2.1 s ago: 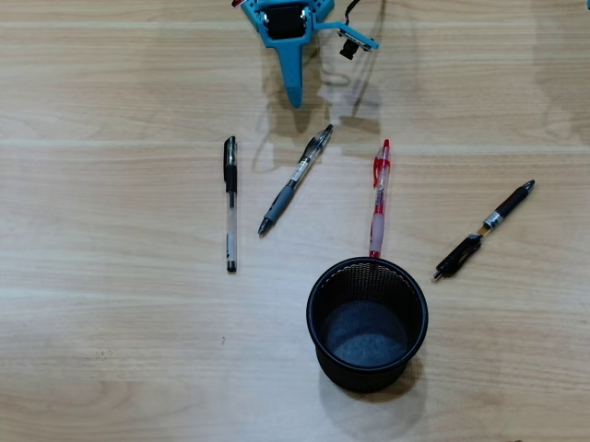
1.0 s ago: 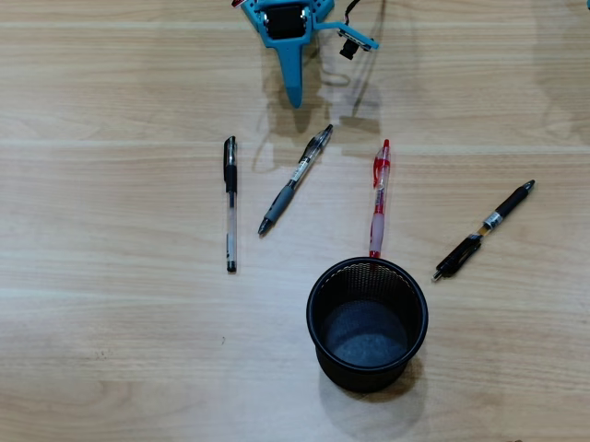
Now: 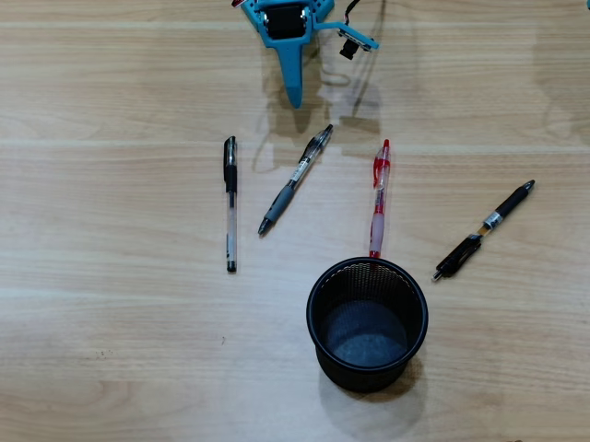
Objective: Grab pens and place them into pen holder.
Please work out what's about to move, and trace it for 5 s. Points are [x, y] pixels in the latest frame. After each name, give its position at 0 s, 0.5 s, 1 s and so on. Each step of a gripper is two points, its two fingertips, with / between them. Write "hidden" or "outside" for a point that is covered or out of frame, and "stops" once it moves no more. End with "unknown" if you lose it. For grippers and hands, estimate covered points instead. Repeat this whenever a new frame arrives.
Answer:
clear pen with black cap: [230, 203] [230, 203] [230, 203] [230, 203] [230, 203] [230, 203] [230, 203] [230, 203] [247, 203] [246, 167] [347, 156]
blue robot gripper: [296, 108]/[296, 104] [294, 92]/[294, 89] [294, 89]/[296, 88] [269, 100]/[277, 100] [228, 112]/[245, 113] [218, 147]/[250, 146] [207, 182]/[255, 179] [217, 192]/[251, 186] [236, 190]/[252, 187] [236, 157]/[252, 154] [330, 163]/[351, 157]

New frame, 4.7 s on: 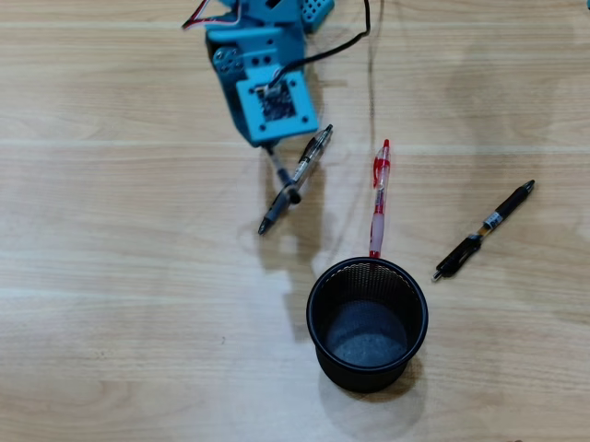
clear pen with black cap: [265, 145] [402, 163] [393, 240] [380, 307] [360, 338] [369, 339] stops
blue robot gripper: [256, 146]/[274, 141] [380, 175]/[402, 168] [371, 249]/[394, 242] [355, 310]/[387, 301] [332, 308]/[380, 299] [352, 205]/[365, 205] [327, 92]/[338, 92] [306, 91]/[317, 92] [317, 132]/[328, 132] [297, 147]/[324, 148] [270, 156]/[318, 159]

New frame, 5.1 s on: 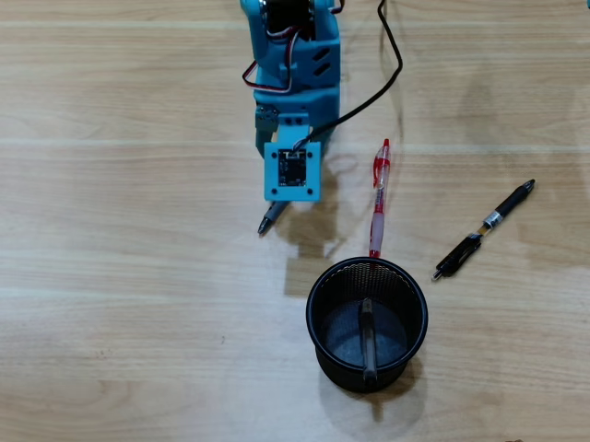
clear pen with black cap: [369, 339] [369, 339] [369, 339] [369, 339] [369, 339] [369, 339] [369, 339] [369, 339] [365, 338] [345, 333] [341, 332]
pen with gray grip: [295, 180] [295, 180] [297, 182] [304, 187] [321, 165] [408, 164] [464, 175] [438, 231] [389, 295] [354, 308] [347, 310]
blue robot gripper: [265, 157]/[316, 161] [266, 168]/[312, 175] [277, 180]/[310, 185] [293, 184]/[312, 188] [311, 170]/[329, 173] [393, 172]/[415, 168] [450, 188]/[471, 177] [423, 244]/[446, 235] [381, 302]/[404, 295] [388, 296]/[404, 294] [376, 196]/[388, 196]

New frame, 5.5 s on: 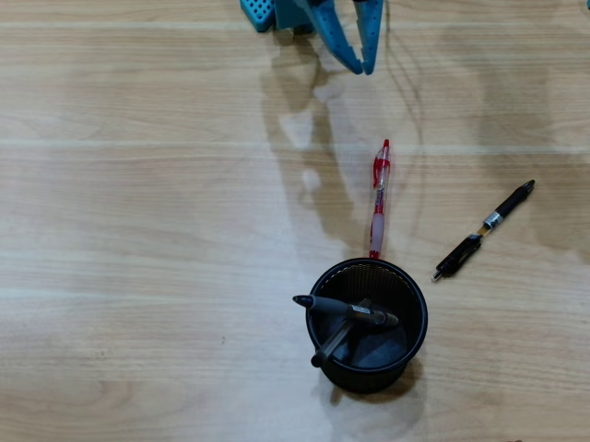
red pen: [380, 203] [380, 203] [380, 203] [380, 203] [380, 203] [382, 203] [388, 197] [387, 165] [410, 144] [445, 153] [367, 248]
blue robot gripper: [359, 73]/[369, 74] [369, 59]/[378, 59] [415, 122]/[425, 121] [389, 166]/[404, 164] [357, 192]/[401, 186] [356, 203]/[395, 194] [375, 194]/[395, 189] [371, 164]/[394, 158] [396, 148]/[419, 142] [432, 171]/[457, 163] [355, 262]/[381, 256]

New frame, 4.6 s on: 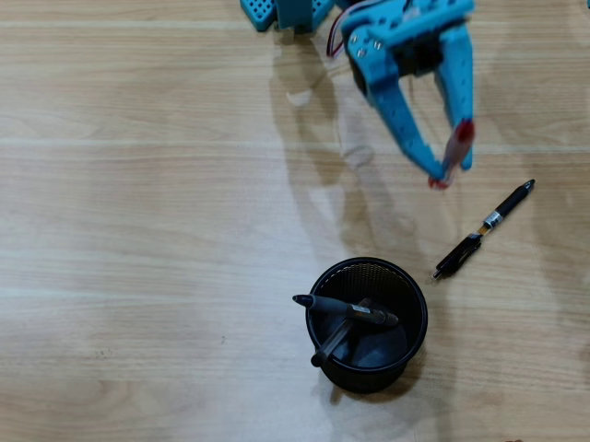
red pen: [453, 156] [346, 271] [374, 309] [359, 342] stops
blue robot gripper: [440, 178]/[466, 168] [334, 283]/[360, 278] [362, 322]/[387, 319] [359, 324]/[401, 313] [384, 174]/[402, 171] [437, 89]/[445, 88] [515, 91]/[522, 87] [546, 131]/[554, 127] [489, 160]/[499, 159] [475, 164]/[487, 162] [486, 184]/[509, 179]

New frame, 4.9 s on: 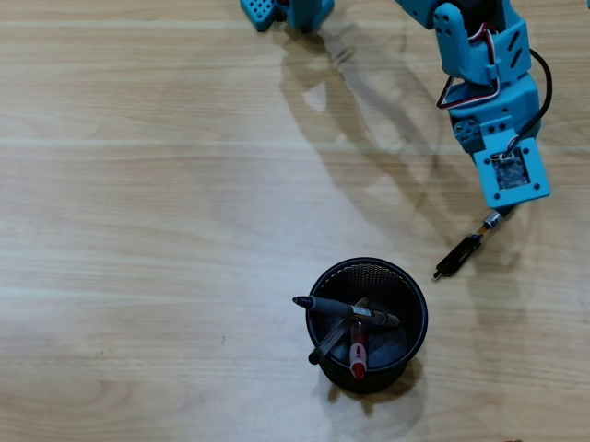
black pen with silver band: [484, 230] [484, 230] [490, 236] [513, 238] [513, 235] [454, 210] [408, 147] [427, 133] [395, 163] [411, 244] [392, 299]
blue robot gripper: [493, 178]/[509, 174] [457, 208]/[512, 198] [474, 237]/[519, 220] [500, 227]/[519, 222] [500, 224]/[519, 220] [440, 198]/[459, 192] [380, 142]/[402, 136] [394, 134]/[420, 127] [369, 168]/[396, 160] [391, 256]/[417, 243] [375, 304]/[401, 296]

